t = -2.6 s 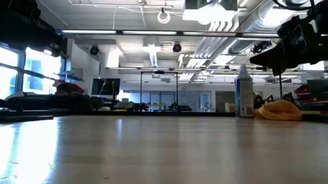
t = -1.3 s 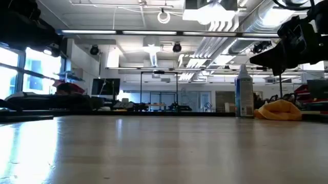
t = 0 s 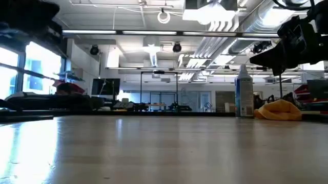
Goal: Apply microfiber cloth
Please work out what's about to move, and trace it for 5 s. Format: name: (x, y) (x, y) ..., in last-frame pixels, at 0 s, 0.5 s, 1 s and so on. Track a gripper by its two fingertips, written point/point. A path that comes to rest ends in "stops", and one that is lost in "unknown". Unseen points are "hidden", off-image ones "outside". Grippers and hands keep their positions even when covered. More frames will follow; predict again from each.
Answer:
black smartphone: (22, 119) (22, 119) (22, 119) (22, 119) (22, 119) (19, 120) (58, 121) (58, 121) (58, 121) (88, 120) (97, 120)
left gripper: (59, 7)/(57, 10) (80, 7)/(78, 10) (63, 69)/(64, 69) (43, 95)/(46, 93) (32, 111)/(36, 111) (26, 116)/(30, 114) (106, 91)/(110, 90) (46, 91)/(50, 89) (38, 118)/(43, 117) (35, 116)/(40, 115) (40, 123)/(45, 122)
right gripper: (250, 61)/(251, 59) (250, 61)/(251, 59) (250, 61)/(251, 59) (249, 52)/(250, 50) (249, 38)/(250, 35) (250, 32)/(251, 29) (251, 29)/(252, 26) (246, 33)/(247, 30) (210, 48)/(211, 44) (174, 75)/(173, 73) (161, 100)/(159, 97)

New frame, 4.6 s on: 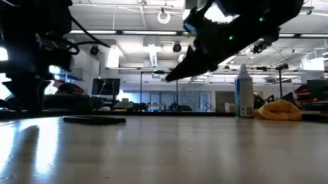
black smartphone: (94, 120) (99, 120) (109, 121) (116, 121) (123, 121) (126, 121) (126, 121) (126, 121) (128, 121) stops
left gripper: (34, 116)/(39, 115) (47, 123)/(52, 122) (83, 122)/(86, 120) (89, 116)/(93, 114) (96, 111)/(101, 108) (95, 113)/(101, 109) (90, 118)/(98, 112) (92, 119)/(102, 109) (102, 118)/(112, 106) (113, 117)/(123, 104) (118, 115)/(128, 102)
right gripper: (167, 81)/(165, 78) (161, 101)/(159, 98) (163, 106)/(161, 104) (161, 106)/(159, 104) (159, 106)/(157, 103) (154, 111)/(152, 108) (149, 120)/(147, 115) (153, 122)/(151, 113) (161, 122)/(158, 112) (169, 122)/(165, 112) (169, 122)/(163, 112)

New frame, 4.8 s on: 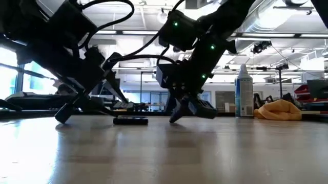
black smartphone: (131, 121) (130, 121) (129, 121) (125, 121) (120, 120) (120, 112) (121, 87) (124, 51) (126, 25) (127, 16) (142, 18)
left gripper: (117, 117)/(128, 103) (118, 113)/(129, 100) (112, 117)/(123, 104) (106, 119)/(120, 110) (104, 117)/(121, 112) (108, 115)/(120, 104) (112, 90)/(120, 77) (115, 49)/(120, 38) (118, 21)/(121, 12) (120, 13)/(123, 5) (131, 10)/(133, 3)
right gripper: (171, 122)/(166, 112) (166, 122)/(159, 112) (159, 122)/(153, 112) (147, 122)/(142, 113) (140, 122)/(137, 114) (138, 117)/(135, 110) (145, 93)/(141, 86) (156, 55)/(153, 51) (163, 32)/(160, 29) outside outside

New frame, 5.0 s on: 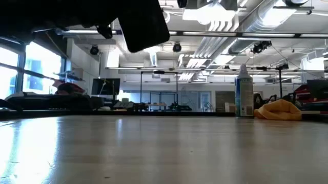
black smartphone: (142, 18) (143, 16) (144, 14) (145, 12) (146, 11) (137, 6) (129, 2) (115, 28) (111, 43) stops
left gripper: (131, 10)/(133, 3) (131, 8)/(133, 1) outside outside outside outside outside (109, 25)/(112, 17) stops
right gripper: outside outside outside outside outside outside outside (240, 19)/(230, 15) (249, 38)/(237, 37) (248, 55)/(237, 55) (247, 72)/(237, 73)

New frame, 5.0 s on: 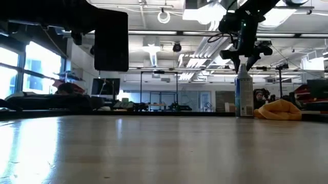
black smartphone: (111, 41) (111, 40) (105, 42) (98, 36) (98, 38) (98, 36) (102, 42) (103, 44) (102, 41) (110, 40) (118, 43)
air duster spray can: (244, 93) (243, 92) (225, 68) (187, 25) (159, 28) (146, 36) (152, 51) (149, 57) (147, 57) (150, 59) (145, 58)
left gripper: (111, 25)/(114, 17) (111, 24)/(114, 16) (106, 26)/(110, 18) (100, 20)/(105, 13) (102, 22)/(106, 14) (102, 20)/(106, 12) (106, 25)/(110, 18) (106, 27)/(111, 19) (106, 24)/(110, 16) (114, 24)/(118, 16) (120, 26)/(124, 19)
right gripper: (247, 72)/(237, 73) (244, 70)/(238, 72) (224, 42)/(218, 43) outside outside outside outside outside outside outside outside

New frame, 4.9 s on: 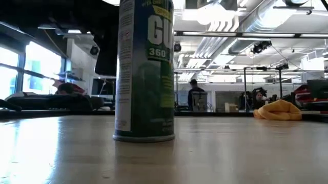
black smartphone: (117, 45) (121, 34) (126, 37) (129, 39) hidden hidden hidden hidden hidden hidden hidden
left gripper: (119, 28)/(124, 20) (124, 18)/(127, 11) (130, 23)/(134, 17) (137, 27)/(140, 21) (141, 28)/(144, 22) stops

